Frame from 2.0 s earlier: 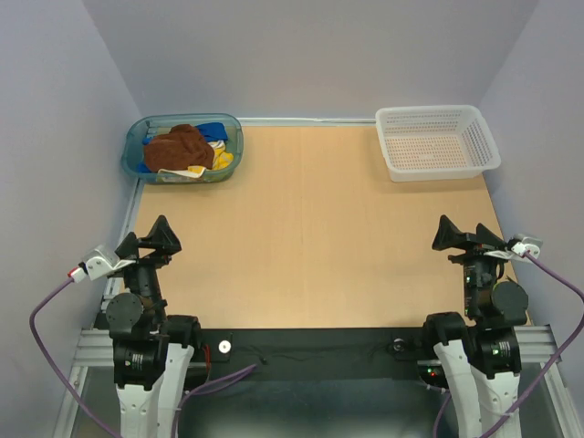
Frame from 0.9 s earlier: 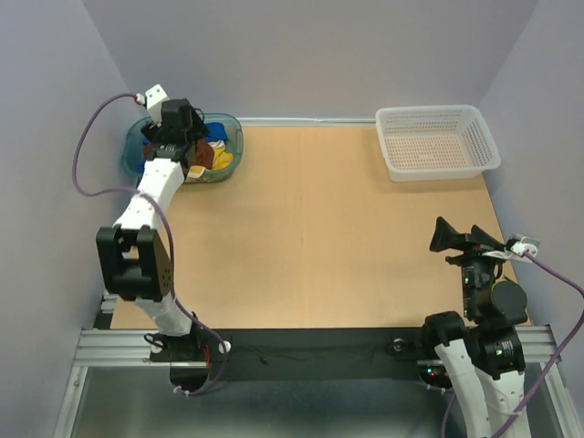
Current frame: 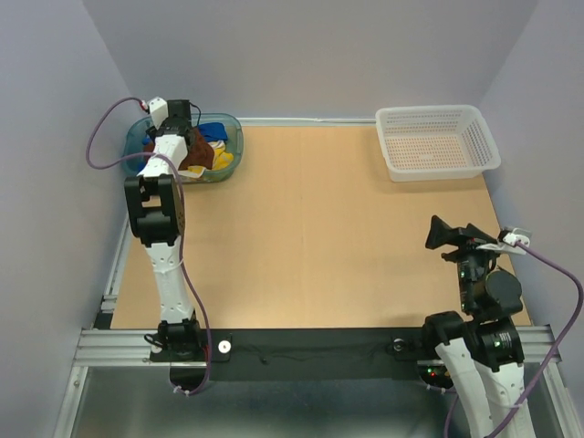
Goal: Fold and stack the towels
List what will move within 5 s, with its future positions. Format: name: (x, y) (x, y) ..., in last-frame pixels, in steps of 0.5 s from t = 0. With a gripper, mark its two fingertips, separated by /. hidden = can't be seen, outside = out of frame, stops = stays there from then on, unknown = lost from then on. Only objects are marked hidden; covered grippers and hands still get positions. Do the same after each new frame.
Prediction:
brown towel: (179, 150) (179, 150) (180, 149) (199, 138) (299, 192) (321, 248) (325, 259) (325, 259) (324, 258) (323, 258) (323, 266)
robot's left gripper: (165, 153)/(177, 144) (173, 155)/(177, 153) (169, 145)/(169, 145) (195, 53)/(195, 53) (300, 182)/(306, 183) (314, 250)/(336, 256) (277, 225)/(291, 221) (277, 231)/(287, 229) (279, 225)/(281, 225) (260, 219)/(260, 219) (252, 244)/(252, 244)
robot's right gripper: (433, 213)/(465, 220) (427, 213)/(459, 219) (425, 214)/(457, 219) (417, 207)/(450, 210) (401, 186)/(432, 183) (368, 197)/(392, 197) (336, 215)/(356, 213) (331, 220)/(349, 217) (334, 227)/(340, 226) (358, 230)/(358, 230) (342, 252)/(352, 249)

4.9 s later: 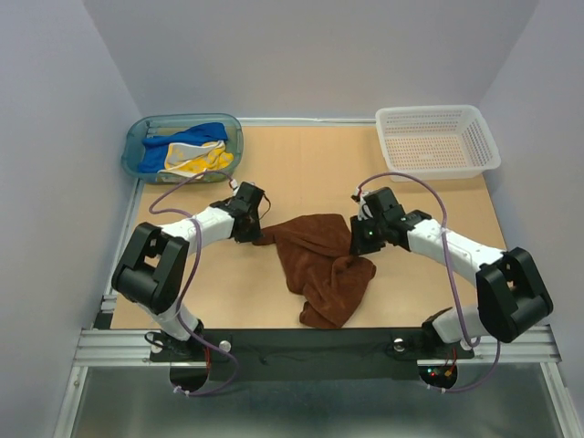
robot's left gripper: (253, 238)/(253, 238) (254, 250)/(254, 250) (255, 255)/(255, 255) (255, 250)/(255, 250) (254, 258)/(254, 258) (255, 258)/(255, 258) (253, 256)/(253, 256) (253, 212)/(253, 212) (255, 255)/(255, 255) stops
robot's right gripper: (348, 251)/(352, 250) (325, 211)/(338, 206) (324, 218)/(333, 214) (331, 203)/(332, 203) (331, 226)/(343, 221) (314, 204)/(326, 199) (319, 204)/(319, 204) (335, 169)/(335, 169) (336, 254)/(344, 250) (330, 250)/(341, 243) (329, 268)/(339, 259)

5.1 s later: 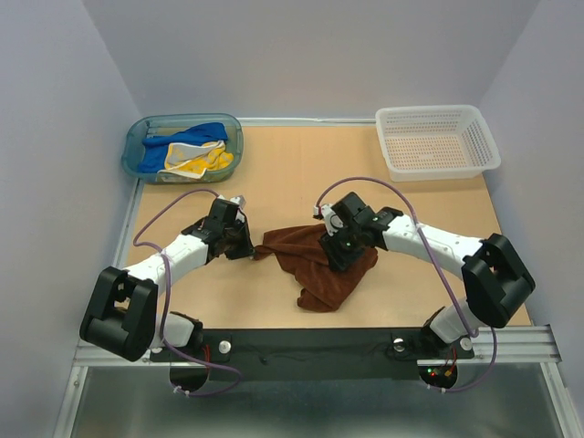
brown towel: (323, 261) (323, 261) (316, 238) (304, 199) (293, 161) (301, 153) (291, 207) (299, 208) (295, 175) (300, 181) (311, 216)
robot's left gripper: (254, 252)/(254, 252) (254, 252)/(254, 252) (253, 252)/(253, 252) (246, 182)/(246, 182) (229, 97)/(229, 97) (200, 117)/(200, 117) (210, 106)/(210, 106) (230, 125)/(230, 125) (227, 107)/(227, 107) (223, 139)/(223, 139) (221, 104)/(221, 104)
robot's right gripper: (330, 269)/(339, 260) (335, 267)/(341, 261) (336, 261)/(336, 261) (341, 177)/(341, 177) (369, 104)/(369, 104) (404, 110)/(404, 110) (385, 98)/(385, 98) (347, 112)/(347, 112) (360, 104)/(360, 104) (416, 134)/(416, 134) (401, 95)/(401, 95)

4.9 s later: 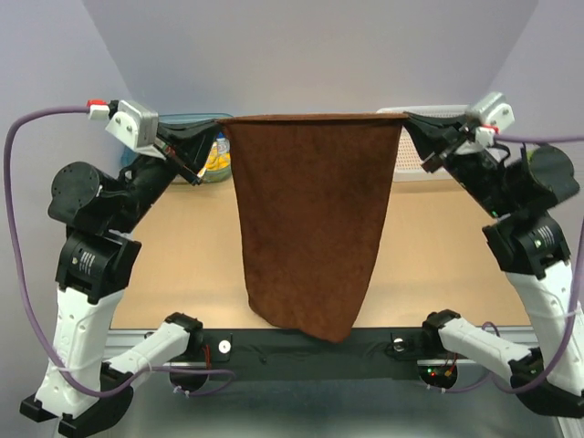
brown towel: (312, 219) (305, 205) (300, 197) (300, 204) (301, 198) (301, 194) (301, 205) (302, 217) (301, 215) (300, 197) (301, 192)
robot's left gripper: (221, 116)/(221, 116) (234, 114)/(234, 114) (231, 121)/(231, 121) (235, 148)/(235, 148) (238, 142)/(238, 142) (238, 132)/(238, 132) (237, 150)/(237, 150) (240, 184)/(240, 184) (239, 178)/(239, 178) (235, 130)/(235, 130) (238, 121)/(238, 121)
robot's right gripper: (409, 108)/(409, 108) (363, 102)/(363, 102) (349, 115)/(349, 115) (353, 147)/(353, 147) (360, 130)/(360, 130) (360, 120)/(360, 120) (362, 142)/(362, 142) (359, 176)/(359, 176) (358, 183)/(358, 183) (355, 136)/(355, 136) (358, 121)/(358, 121)

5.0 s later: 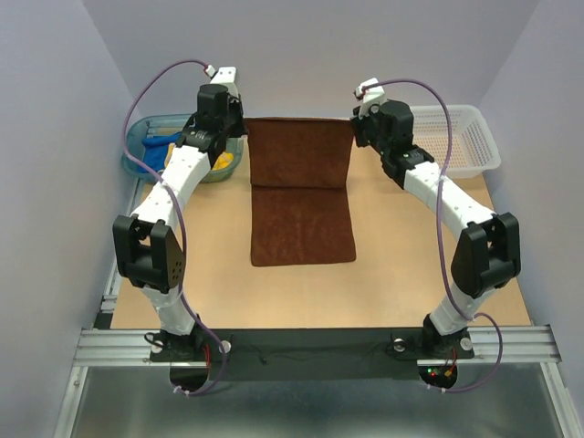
brown towel: (301, 192) (300, 195) (301, 206) (302, 218) stops
robot's left gripper: (238, 121)/(238, 121) (238, 118)/(238, 118) (240, 153)/(240, 153) (241, 186)/(241, 186) (243, 208)/(243, 208) (239, 185)/(239, 185) (242, 210)/(242, 210) (245, 224)/(245, 224) stops
robot's right gripper: (358, 120)/(358, 120) (356, 122)/(356, 122) (358, 148)/(358, 148) (357, 181)/(357, 181) (356, 207)/(356, 207) (356, 196)/(356, 196) (355, 211)/(355, 211) (355, 220)/(355, 220) (354, 228)/(354, 228) (355, 223)/(355, 223) (356, 221)/(356, 221)

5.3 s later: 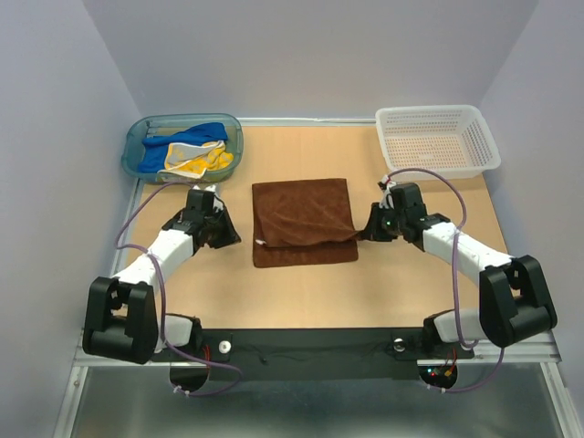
brown towel: (304, 223) (305, 223) (307, 224) (308, 221) (314, 212) stops
robot's left gripper: (235, 240)/(240, 238) (224, 242)/(243, 234) (239, 232)/(251, 226) (251, 221)/(260, 215) (257, 205)/(270, 197) (262, 235)/(286, 225) (279, 242)/(289, 235) (282, 240)/(291, 234) (281, 247)/(289, 241) (284, 247)/(289, 244) (285, 245)/(285, 245)
robot's right gripper: (362, 234)/(364, 234) (356, 236)/(374, 237) (349, 212)/(360, 213) (339, 195)/(344, 196) (348, 182)/(355, 183) (364, 186)/(388, 194) (369, 214)/(389, 226) (368, 217)/(388, 229) (368, 218)/(387, 230) (367, 218)/(387, 230) (368, 220)/(380, 229)

